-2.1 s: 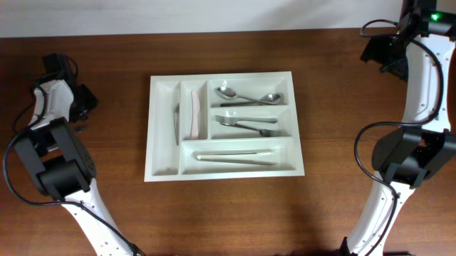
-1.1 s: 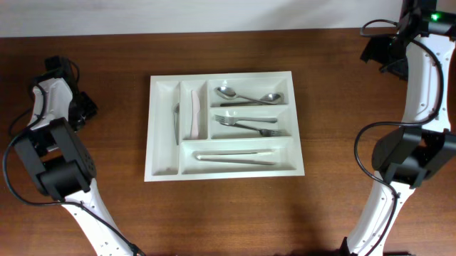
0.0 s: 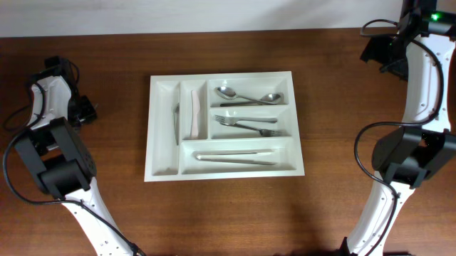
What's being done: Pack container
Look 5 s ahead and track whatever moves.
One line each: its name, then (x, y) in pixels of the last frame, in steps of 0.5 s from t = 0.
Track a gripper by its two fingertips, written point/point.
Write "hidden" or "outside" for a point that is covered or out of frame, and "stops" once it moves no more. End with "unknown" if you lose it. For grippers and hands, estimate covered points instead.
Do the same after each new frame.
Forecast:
robot's left gripper: (73, 136)/(91, 129) (72, 138)/(91, 133) (71, 140)/(90, 136) (70, 137)/(89, 134) (71, 127)/(90, 122) (72, 125)/(90, 120) (51, 128)/(61, 116) (67, 127)/(75, 114) (69, 131)/(75, 118) (57, 124)/(64, 111) (47, 142)/(54, 128)

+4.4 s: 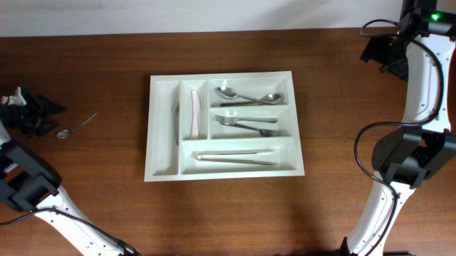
small metal teaspoon: (76, 127) (76, 126) (77, 124) (78, 124) (88, 114) (89, 112) (90, 107) (101, 89) (154, 79) (160, 84) (167, 89)
robot's left gripper: (60, 123)/(66, 109) (45, 143)/(52, 128) (62, 138)/(70, 125) (69, 134)/(77, 123) (81, 126)/(83, 123) (81, 125)/(81, 125) (78, 117)/(78, 117) (90, 100)/(90, 100) (146, 92)/(146, 92) (144, 101)/(144, 101) (148, 99)/(148, 99)

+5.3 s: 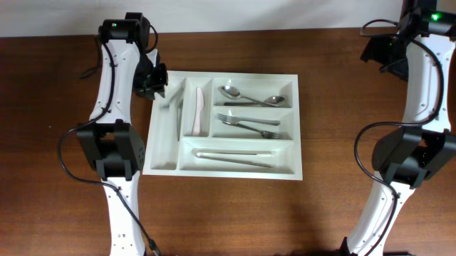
small metal teaspoon: (172, 98) (172, 105) (172, 112) stops
robot's left gripper: (157, 98)/(165, 96) (145, 94)/(164, 89) (67, 78)/(98, 61) (65, 80)/(96, 63) (58, 62)/(90, 44) (21, 28)/(72, 17) (80, 132)/(126, 128) (109, 156)/(150, 155) (110, 164)/(149, 163) stops

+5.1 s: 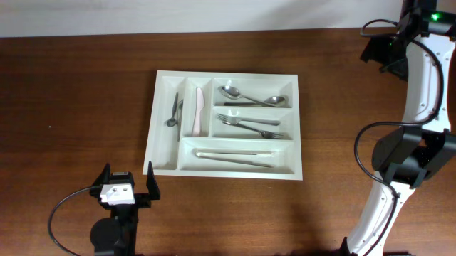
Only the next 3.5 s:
robot's right gripper: (368, 59)/(400, 75) (361, 53)/(395, 68) (357, 13)/(404, 29) (353, 115)/(396, 126) (324, 153)/(361, 154) (316, 162)/(352, 161) (311, 164)/(346, 162) (311, 164)/(345, 162)

